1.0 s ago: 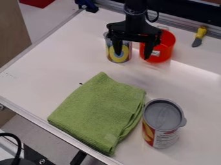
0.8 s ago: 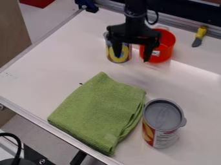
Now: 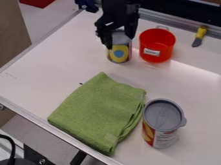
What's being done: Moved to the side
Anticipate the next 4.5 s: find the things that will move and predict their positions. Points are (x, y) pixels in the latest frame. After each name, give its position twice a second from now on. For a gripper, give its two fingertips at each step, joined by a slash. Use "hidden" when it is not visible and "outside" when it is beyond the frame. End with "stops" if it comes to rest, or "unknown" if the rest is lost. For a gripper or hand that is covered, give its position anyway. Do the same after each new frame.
pineapple can: (118, 46) (118, 46) (118, 46) (118, 46) (118, 46) (111, 47) (98, 47) (82, 47) (65, 46) (53, 43)
black robot gripper: (109, 49)/(132, 39) (125, 49)/(142, 36) (127, 49)/(140, 34) (130, 49)/(141, 35) (130, 51)/(141, 35) (122, 53)/(132, 40) (107, 55)/(118, 42) (90, 58)/(103, 46) (70, 59)/(86, 48) (56, 55)/(72, 43)

